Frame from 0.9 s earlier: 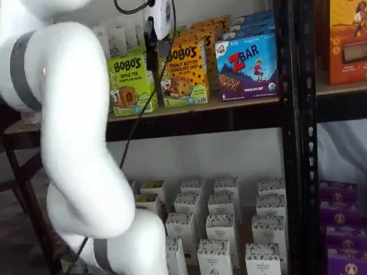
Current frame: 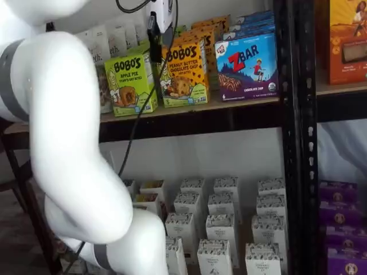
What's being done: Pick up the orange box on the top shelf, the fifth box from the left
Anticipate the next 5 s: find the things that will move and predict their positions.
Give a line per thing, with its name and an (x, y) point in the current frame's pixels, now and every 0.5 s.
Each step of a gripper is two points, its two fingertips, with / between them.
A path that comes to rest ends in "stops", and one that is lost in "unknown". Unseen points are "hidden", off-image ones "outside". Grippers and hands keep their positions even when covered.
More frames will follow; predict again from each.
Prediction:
gripper: (159, 60)/(169, 42) (172, 50)/(180, 29) (183, 45)/(190, 25) (183, 44)/(190, 28) (183, 48)/(190, 35) (185, 55)/(192, 42) (189, 63)/(195, 49) (192, 65)/(198, 53) stops

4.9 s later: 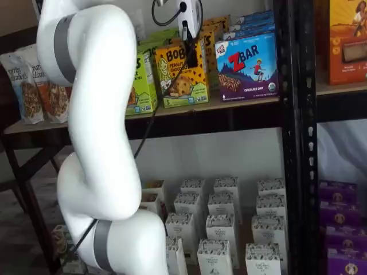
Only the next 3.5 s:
orange Bobo's peanut butter chocolate chip box: (183, 73) (182, 73) (182, 73) (181, 73) (175, 75) (170, 77) (167, 83) (167, 93)
gripper: (194, 63)/(198, 54) (194, 63)/(197, 56) (195, 62)/(197, 57) (193, 60)/(195, 56) (188, 59)/(190, 55) (180, 61)/(183, 57) (179, 68)/(182, 64) (181, 83)/(184, 78)

